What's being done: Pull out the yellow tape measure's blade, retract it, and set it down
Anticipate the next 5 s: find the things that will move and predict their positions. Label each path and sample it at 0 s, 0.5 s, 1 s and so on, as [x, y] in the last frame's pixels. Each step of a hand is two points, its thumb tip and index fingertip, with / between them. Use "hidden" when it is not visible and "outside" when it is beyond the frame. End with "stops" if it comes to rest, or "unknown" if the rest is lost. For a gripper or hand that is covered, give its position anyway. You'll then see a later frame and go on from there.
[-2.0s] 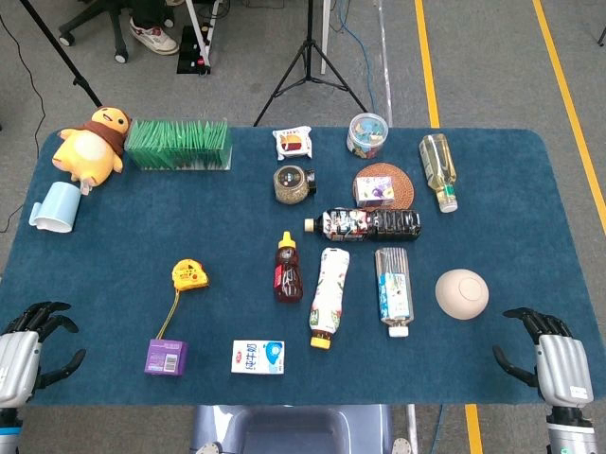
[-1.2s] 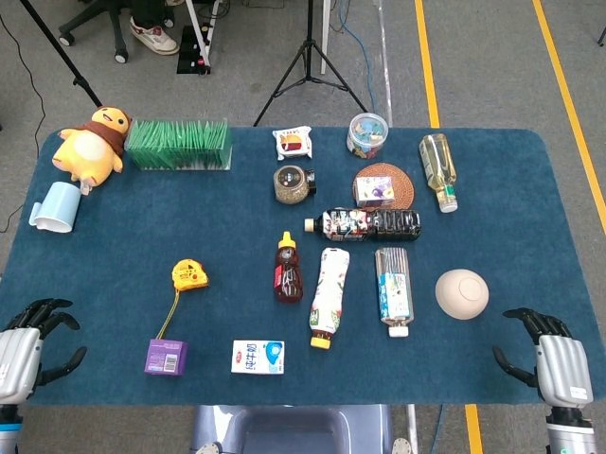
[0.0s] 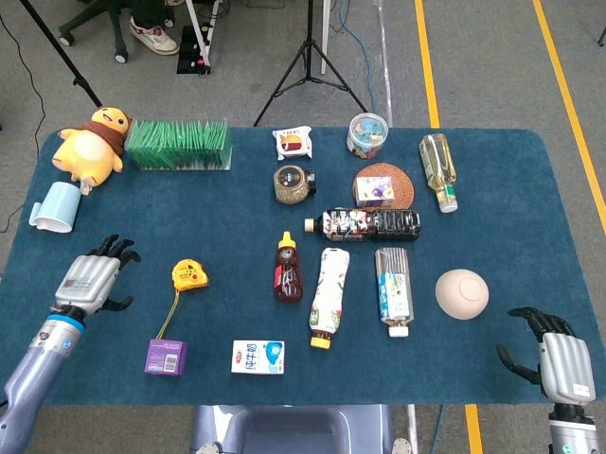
yellow tape measure: [189, 275] [189, 275] [189, 275] [189, 275] [188, 276] [191, 268] [222, 256] [255, 252] [289, 256] [305, 257] [315, 256]
left robot hand: [132, 299]/[139, 259] [167, 292]/[175, 254] [175, 294]/[186, 255] [179, 294]/[189, 254] [181, 293]/[191, 259] [183, 287]/[195, 251] [211, 275]/[228, 238] [243, 270]/[264, 234] [277, 273]/[298, 236] [292, 275]/[315, 237] [302, 274]/[325, 237]
right robot hand: [499, 345]/[508, 313] [502, 344]/[512, 312] [508, 346]/[517, 314] [508, 348]/[518, 315] [512, 348]/[524, 317] [508, 344]/[519, 312] [473, 332]/[479, 298] [422, 314]/[427, 280] [379, 301]/[382, 267] [351, 293]/[359, 260] [339, 286]/[349, 252]

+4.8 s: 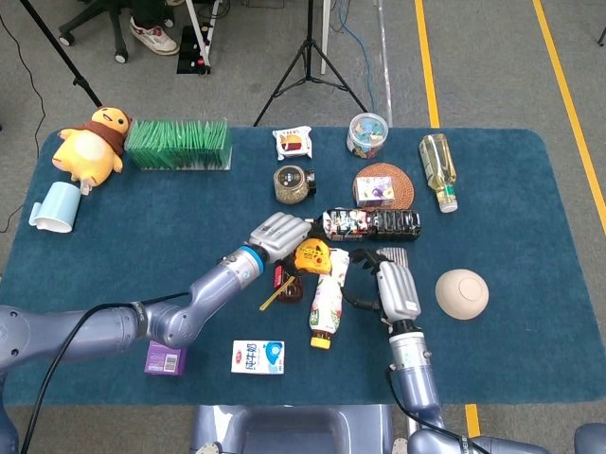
yellow tape measure: [312, 256] [319, 256] [325, 258] [324, 260] [321, 260] [317, 258] [313, 257] [310, 255] [305, 252] [274, 246] [242, 242]
left robot hand: [299, 274]/[322, 237] [307, 274]/[328, 237] [315, 275]/[335, 238] [315, 277]/[334, 240] [312, 277]/[329, 240] [309, 276]/[325, 238] [304, 275]/[321, 237] [301, 273]/[319, 236] [297, 270]/[314, 233] [265, 264]/[282, 227] [233, 261]/[249, 224]
right robot hand: [340, 287]/[349, 255] [337, 285]/[349, 246] [333, 282]/[347, 241] [333, 279]/[345, 240] [336, 275]/[347, 240] [344, 269]/[353, 243] [353, 260]/[360, 247] [357, 259]/[361, 252] [362, 259]/[364, 253] [374, 258]/[377, 252] [389, 254]/[392, 248]

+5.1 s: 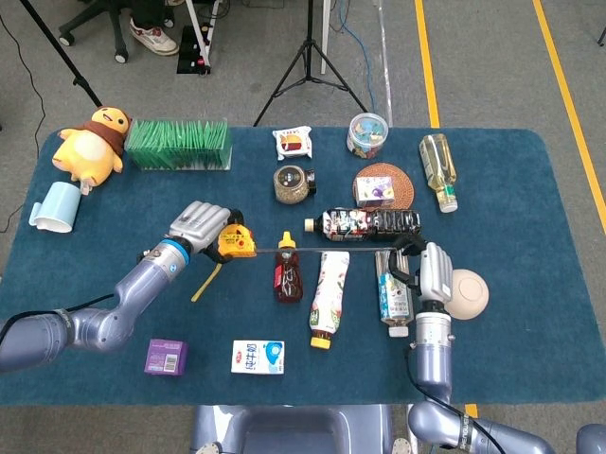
yellow tape measure: [236, 241] [205, 238] [206, 237] [229, 239] [266, 239] [277, 238] [259, 238] [219, 245] [199, 259] [204, 276] [205, 274]
left robot hand: [226, 260]/[242, 223] [196, 256]/[210, 219] [196, 255]/[211, 218] [219, 257]/[236, 220] [255, 258]/[272, 221] [265, 257]/[283, 219] [247, 256]/[265, 218] [208, 263]/[224, 226] [188, 276]/[202, 240] [190, 278]/[197, 236] [153, 272]/[155, 234]
right robot hand: [392, 253]/[395, 247] [404, 249]/[404, 244] [406, 249]/[406, 244] [396, 251]/[397, 246] [378, 253]/[380, 246] [375, 255]/[378, 240] [386, 257]/[398, 220] [408, 253]/[413, 224] [422, 254]/[422, 227] [432, 256]/[431, 229] [443, 261]/[441, 237]

